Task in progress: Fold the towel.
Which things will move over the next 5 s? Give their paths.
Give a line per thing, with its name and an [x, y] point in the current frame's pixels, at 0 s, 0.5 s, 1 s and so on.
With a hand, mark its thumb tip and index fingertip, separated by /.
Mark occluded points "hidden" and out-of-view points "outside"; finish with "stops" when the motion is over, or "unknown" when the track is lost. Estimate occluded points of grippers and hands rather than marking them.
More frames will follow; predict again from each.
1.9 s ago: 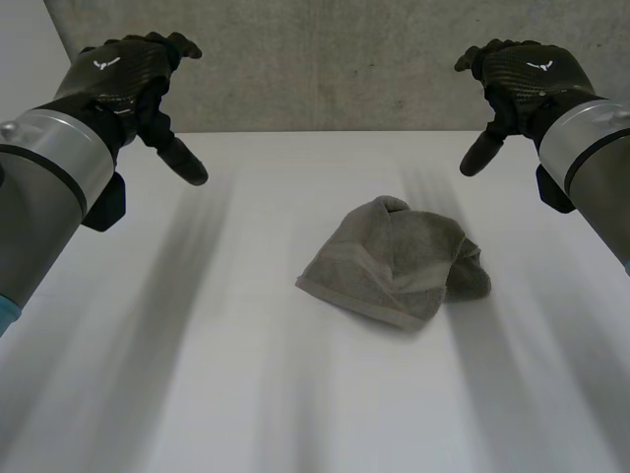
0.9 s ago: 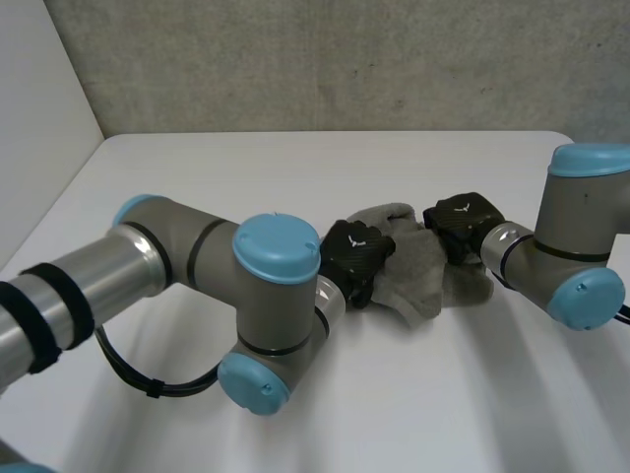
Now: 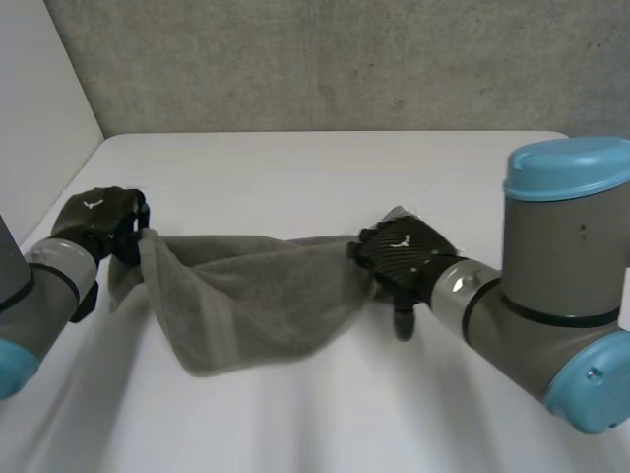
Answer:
gray towel: [266, 293] [268, 288] [286, 285] [305, 283] [325, 279] [353, 270] [366, 238] [328, 139] [292, 141] [281, 252] [281, 278]
left robot hand: [132, 260]/[144, 227] [133, 272]/[137, 207] [183, 304]/[189, 232] [233, 335]/[241, 258] [267, 355]/[276, 277] [234, 327]/[245, 270] [180, 238]/[196, 184] outside outside [173, 259]/[187, 213] [171, 308]/[187, 223]
right robot hand: [404, 335]/[352, 253] [416, 262]/[374, 196] [426, 250]/[389, 199] [435, 238]/[404, 202] [448, 226]/[421, 202] [471, 211]/[445, 188] [507, 159]/[479, 137] outside outside [397, 283]/[359, 247] [379, 294]/[323, 252]

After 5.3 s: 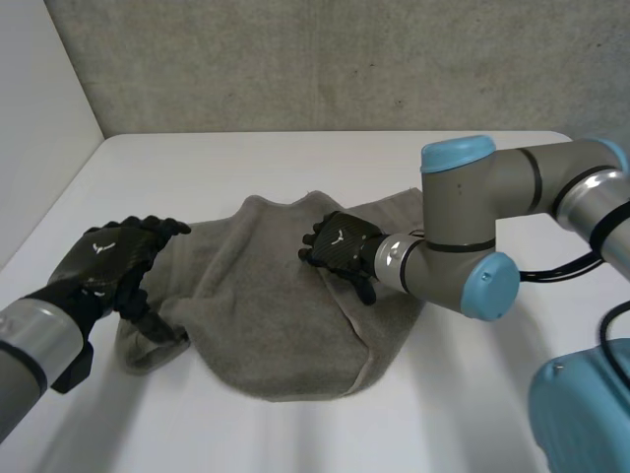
gray towel: [281, 294] [281, 294] [282, 294] [286, 288] [298, 280] [317, 281] [335, 281] [333, 280] [331, 280] [330, 279] [354, 233]
left robot hand: [170, 338]/[187, 230] [163, 368]/[189, 253] [173, 372]/[200, 266] [172, 365]/[197, 287] [181, 371]/[205, 317] [202, 371]/[230, 305] [219, 312]/[240, 281] [207, 310]/[230, 277] [196, 308]/[220, 272] [184, 306]/[211, 268] [142, 216]/[162, 182]
right robot hand: [369, 301]/[302, 255] [362, 294]/[310, 262] [375, 277]/[334, 252] [396, 257]/[363, 233] [455, 223]/[438, 203] [513, 229]/[499, 210] [530, 225]/[513, 204] [520, 235]/[502, 215] [510, 246]/[491, 225] [500, 256]/[480, 236] outside

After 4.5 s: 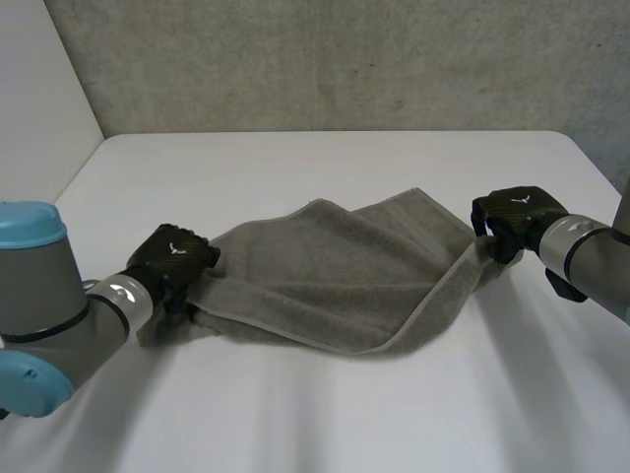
gray towel: [330, 279] [354, 233] [379, 187] [369, 150] [345, 54] [337, 132] [349, 224] [367, 264] [357, 273] [361, 271] [364, 269]
left robot hand: [184, 306]/[211, 268] [142, 216]/[162, 182] [100, 126]/[114, 97] outside outside outside [133, 226]/[147, 200] [145, 258]/[160, 237] [182, 247]/[197, 217] [184, 248]/[205, 191] [186, 249]/[213, 165]
right robot hand: [500, 256]/[480, 236] outside outside outside outside outside [560, 203]/[534, 180] [588, 231]/[562, 210] [521, 241]/[496, 213] [529, 236]/[498, 184] [538, 232]/[500, 155]

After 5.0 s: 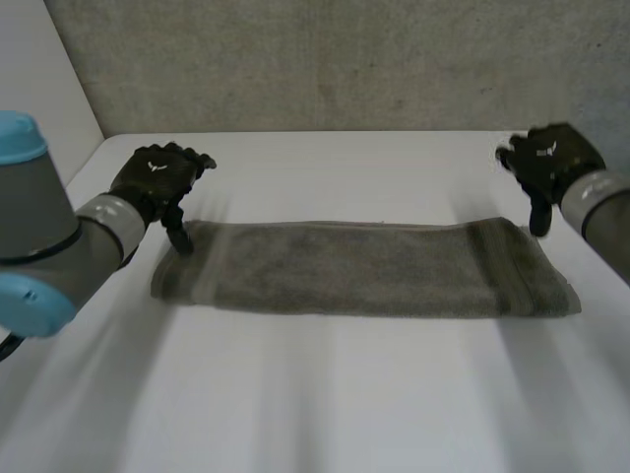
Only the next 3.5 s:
gray towel: [364, 269] [361, 269] [386, 275] [359, 277] [324, 276] [343, 281] [382, 289] [345, 288]
left robot hand: [186, 249]/[213, 165] [187, 287]/[211, 193] [188, 305]/[209, 207] [187, 306]/[207, 208] [192, 296]/[212, 197] [201, 293]/[224, 193] [211, 299]/[236, 198] [238, 227]/[243, 118]
right robot hand: [538, 232]/[500, 155] [546, 286]/[516, 237] [568, 268]/[548, 237] [380, 275]/[359, 243] [306, 288]/[271, 240] [400, 294]/[363, 243] [490, 315]/[463, 273] [319, 358]/[261, 307]

